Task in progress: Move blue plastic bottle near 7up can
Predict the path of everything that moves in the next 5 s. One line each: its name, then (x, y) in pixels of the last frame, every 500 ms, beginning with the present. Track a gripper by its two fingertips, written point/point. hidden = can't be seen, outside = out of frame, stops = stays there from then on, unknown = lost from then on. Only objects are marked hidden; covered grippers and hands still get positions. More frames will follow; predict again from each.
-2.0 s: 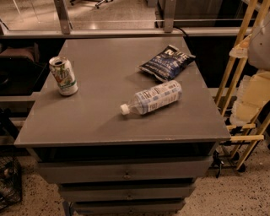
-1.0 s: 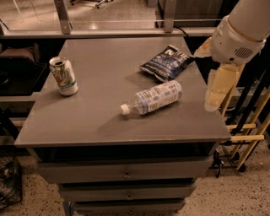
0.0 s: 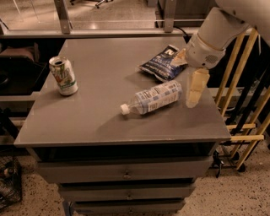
clear plastic bottle with blue and white label: (153, 98) (153, 98) (153, 98) (151, 99) (153, 95) (157, 84) (156, 75) (148, 68) (140, 61) (131, 56) (121, 56)
robot gripper with yellow fingers: (191, 105)/(172, 64) (184, 107)/(165, 68) (176, 107)/(159, 72) (170, 102)/(159, 81) (171, 97)/(162, 80) (176, 87)/(167, 69) (175, 79)/(167, 61) (165, 74)/(160, 56) (155, 68)/(152, 52) (145, 64)/(144, 49) (135, 63)/(133, 48)

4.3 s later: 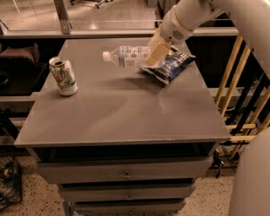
clear plastic bottle with blue and white label: (135, 57) (124, 56) (114, 55) (102, 57) (90, 62) (82, 66) (80, 68) (79, 70) (78, 69) stops
robot gripper with yellow fingers: (148, 65)/(147, 49) (138, 64)/(137, 48) (128, 63)/(126, 48) (116, 64)/(114, 49) (105, 68)/(103, 53) (97, 71)/(94, 57) (94, 73)/(91, 59) (93, 74)/(90, 60) (92, 74)/(89, 60) (92, 74)/(89, 59) (92, 80)/(92, 49)

